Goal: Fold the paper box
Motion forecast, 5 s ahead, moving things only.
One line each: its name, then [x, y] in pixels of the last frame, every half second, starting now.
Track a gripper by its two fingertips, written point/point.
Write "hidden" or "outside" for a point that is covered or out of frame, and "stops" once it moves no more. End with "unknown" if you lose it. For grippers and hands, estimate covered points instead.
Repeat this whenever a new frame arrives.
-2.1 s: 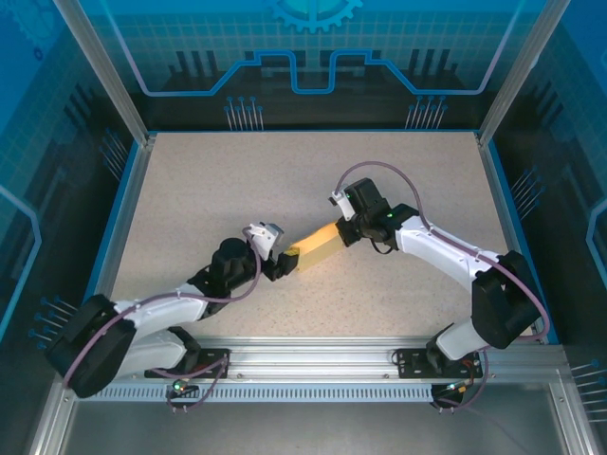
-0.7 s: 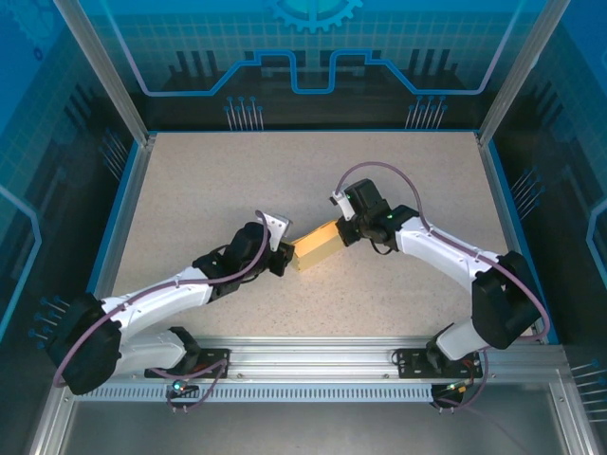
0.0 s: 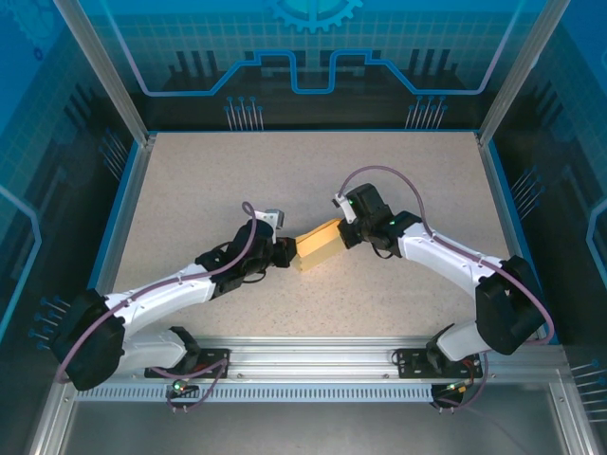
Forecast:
robot's right gripper: [345, 225]/[346, 225] [347, 224]/[347, 224] [348, 224]/[348, 224] [351, 225]/[351, 225] [353, 227]/[353, 227] [353, 228]/[353, 228] [353, 239]/[354, 239] stops

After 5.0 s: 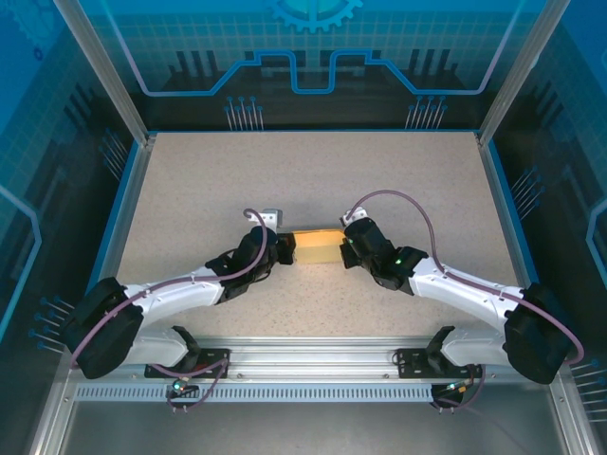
robot's left gripper: [290, 236]/[290, 236] [294, 237]/[294, 237] [290, 241]/[299, 243] [284, 233]/[301, 237] [286, 233]/[301, 233] [288, 239]/[303, 239] stops
robot's right gripper: [350, 238]/[351, 238] [352, 242]/[353, 241] [353, 242]/[353, 242] [353, 242]/[353, 241] [353, 241]/[353, 241] [353, 242]/[355, 241] [346, 246]/[361, 239] [345, 233]/[361, 227] [345, 234]/[357, 232] stops

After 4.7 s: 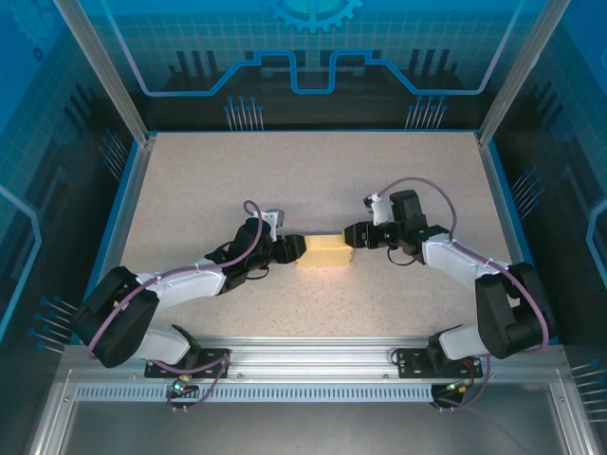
yellow paper box: [323, 249] [324, 249] [324, 249] [326, 249] [325, 244] [324, 235] [322, 222] [319, 203] [319, 212] [319, 220] [319, 227]
robot's left gripper: [289, 242]/[303, 242] [289, 242]/[303, 242] [290, 243]/[304, 242] [289, 242]/[305, 241] [288, 241]/[305, 240] [295, 243]/[308, 241] [291, 213]/[304, 210] [291, 204]/[305, 201] [292, 209]/[306, 206] [291, 234]/[305, 232] [290, 235]/[306, 233]
robot's right gripper: [344, 235]/[356, 233] [347, 240]/[357, 240] [349, 241]/[353, 240] [349, 238]/[358, 238] [349, 235]/[361, 234] [342, 239]/[353, 238] [331, 197]/[343, 196] [329, 191]/[342, 190] [333, 208]/[346, 206] [333, 234]/[346, 232] [337, 236]/[351, 233]

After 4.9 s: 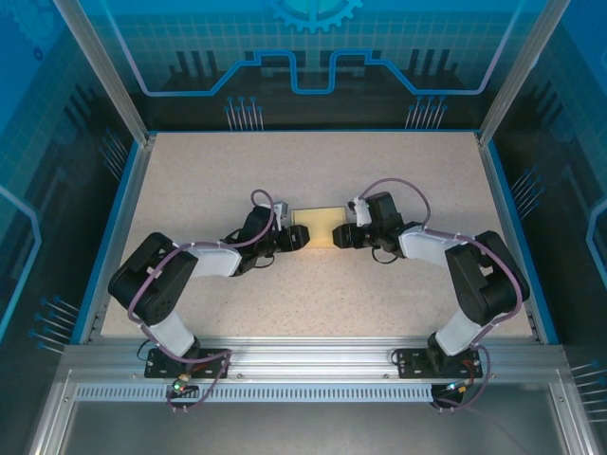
yellow paper box: [319, 227] [319, 227] [319, 227] [319, 218] [318, 210] stops
robot's left gripper: [291, 235]/[307, 233] [284, 222]/[302, 222] [287, 225]/[304, 223] [291, 213]/[306, 209] [283, 204]/[301, 201] [237, 199]/[267, 199] [198, 209]/[232, 204] [194, 210]/[227, 207] [198, 218]/[229, 218] [199, 211]/[230, 211] [199, 211]/[230, 211]
robot's right gripper: [335, 236]/[349, 234] [346, 220]/[363, 215] [334, 229]/[350, 226] [327, 211]/[343, 210] [336, 200]/[356, 198] [378, 201]/[413, 194] [405, 222]/[440, 221] [398, 214]/[432, 211] [391, 215]/[423, 210] stops

